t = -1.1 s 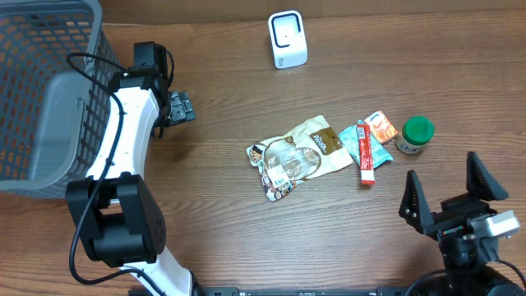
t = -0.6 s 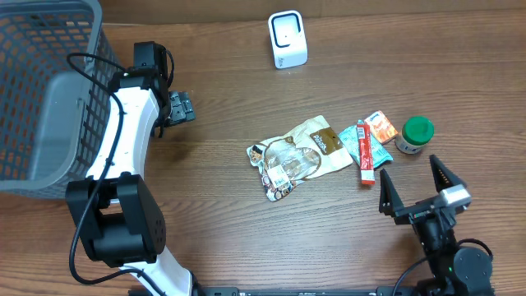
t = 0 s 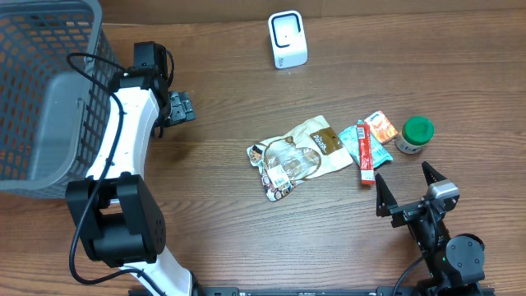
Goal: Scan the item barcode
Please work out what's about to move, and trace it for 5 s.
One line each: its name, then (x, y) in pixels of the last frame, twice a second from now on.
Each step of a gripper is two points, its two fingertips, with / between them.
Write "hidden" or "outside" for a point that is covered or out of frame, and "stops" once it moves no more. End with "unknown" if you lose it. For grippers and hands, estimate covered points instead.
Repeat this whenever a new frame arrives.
robot's left gripper: (144, 128)/(182, 116) (144, 128)/(182, 116) (144, 128)/(182, 116) (102, 105)/(149, 84) (59, 137)/(116, 108) (91, 181)/(142, 156) (108, 185)/(152, 164) (123, 164)/(165, 160) (152, 172)/(187, 163) (156, 178)/(197, 171) (156, 177)/(197, 172)

